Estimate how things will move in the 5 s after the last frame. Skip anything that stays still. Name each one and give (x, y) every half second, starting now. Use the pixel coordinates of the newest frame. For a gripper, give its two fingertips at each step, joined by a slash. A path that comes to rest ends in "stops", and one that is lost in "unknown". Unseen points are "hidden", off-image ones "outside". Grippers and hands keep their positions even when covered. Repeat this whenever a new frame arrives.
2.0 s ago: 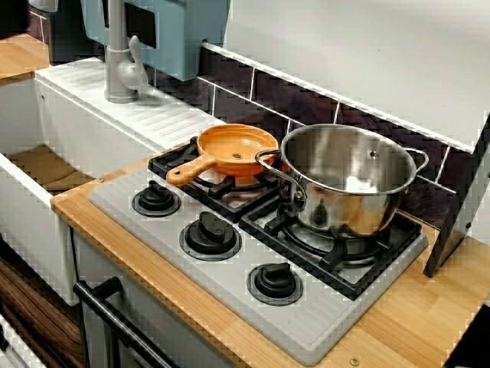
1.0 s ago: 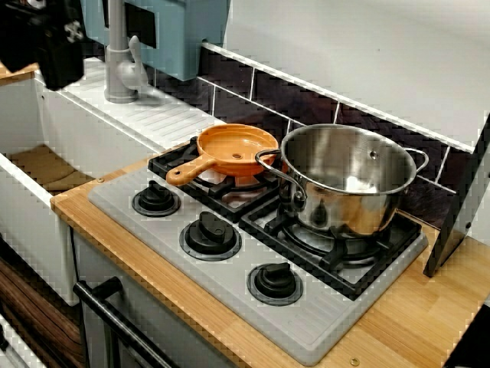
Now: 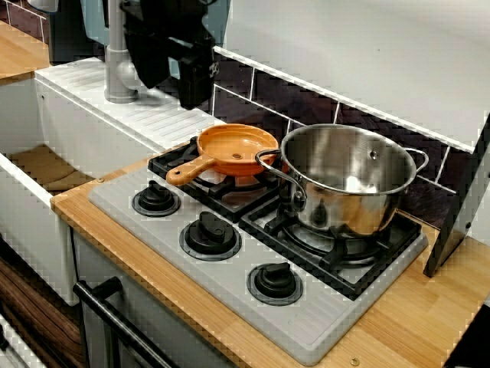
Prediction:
orange frying pan: (227, 153) (227, 153) (227, 153) (227, 153) (227, 153) (227, 153) (227, 153) (223, 151) (211, 141) (209, 99) (223, 75)
black robot gripper: (151, 85)/(191, 107) (153, 89)/(192, 110) (170, 118)/(209, 140) (181, 149)/(218, 172) (175, 164)/(213, 187) (170, 175)/(207, 198) (171, 176)/(201, 197) (168, 180)/(187, 193) (151, 167)/(170, 179) (147, 125)/(167, 137) (158, 109)/(179, 121)

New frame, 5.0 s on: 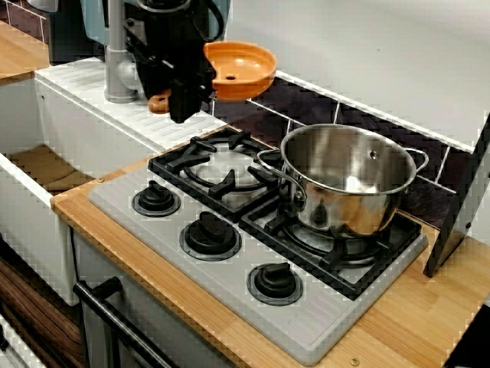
orange frying pan: (223, 75) (243, 55) (257, 42) (265, 37) (272, 52) (273, 50) (273, 51) (263, 55) (245, 62) (229, 68) (219, 73)
black robot gripper: (158, 109)/(179, 121) (175, 97)/(195, 109) (189, 93)/(207, 105) (196, 91)/(214, 103) (201, 103)/(219, 117) (200, 95)/(217, 109) (200, 92)/(217, 107) (194, 93)/(210, 107) (180, 96)/(197, 110) (168, 99)/(184, 112) (157, 102)/(176, 113)

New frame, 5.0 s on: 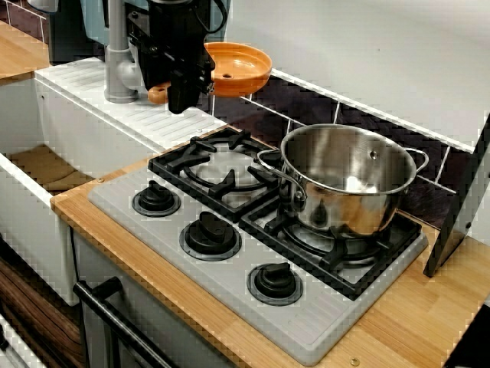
orange frying pan: (219, 73) (237, 82) (278, 87) (314, 89) (331, 100) (336, 98) (335, 98) (335, 95) (338, 91) (337, 83) (336, 77)
black robot gripper: (157, 102)/(176, 113) (170, 110)/(190, 121) (203, 117)/(220, 128) (230, 112)/(247, 124) (243, 115)/(258, 126) (247, 103)/(264, 114) (246, 97)/(263, 105) (245, 92)/(263, 98) (247, 84)/(265, 87) (246, 73)/(265, 75) (244, 64)/(263, 65)

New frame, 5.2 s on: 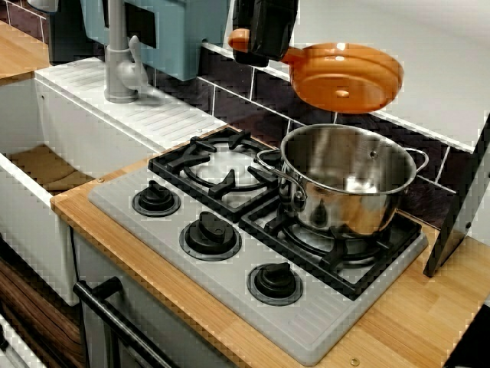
orange frying pan: (335, 74) (325, 70) (296, 46) (253, 56) (221, 74) (207, 105) (209, 128) (212, 142) (211, 152) stops
black robot gripper: (243, 61)/(262, 61) (240, 63)/(260, 66) (220, 51)/(237, 60) (184, 72)/(202, 81) (158, 98)/(176, 108) (146, 131)/(165, 142) (150, 155)/(169, 167) (154, 167)/(172, 179) (150, 172)/(172, 188) (144, 165)/(175, 189) (150, 141)/(185, 165)

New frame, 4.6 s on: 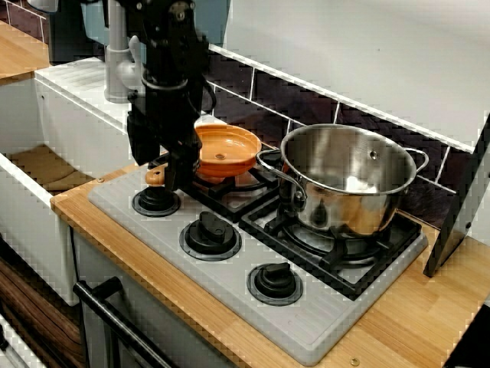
stainless steel pot: (345, 179) (345, 179) (345, 179) (345, 179) (345, 179) (345, 179) (345, 179) (345, 179) (339, 180) (326, 184) (313, 189)
black robot gripper: (142, 163)/(175, 189) (152, 135)/(187, 159) (162, 107)/(200, 128) (189, 95)/(229, 114) (225, 105)/(266, 121) (253, 122)/(294, 136) (266, 133)/(307, 148) (274, 144)/(313, 158) (273, 153)/(301, 164) (262, 157)/(283, 166) (251, 162)/(265, 168)

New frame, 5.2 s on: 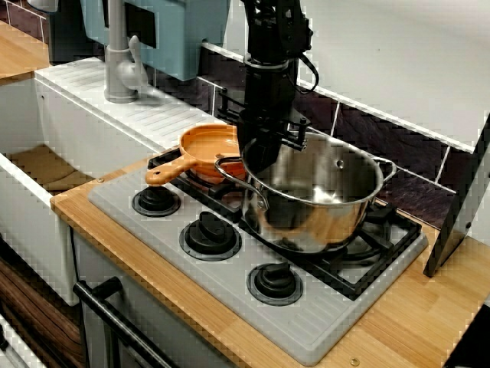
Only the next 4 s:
stainless steel pot: (308, 190) (301, 191) (292, 189) stops
black robot gripper: (247, 163)/(258, 169) (242, 157)/(265, 166) (238, 143)/(278, 156) (237, 130)/(278, 146) (223, 111)/(266, 126) (190, 93)/(231, 104) (163, 85)/(204, 96) (162, 104)/(201, 116) (168, 123)/(205, 137)

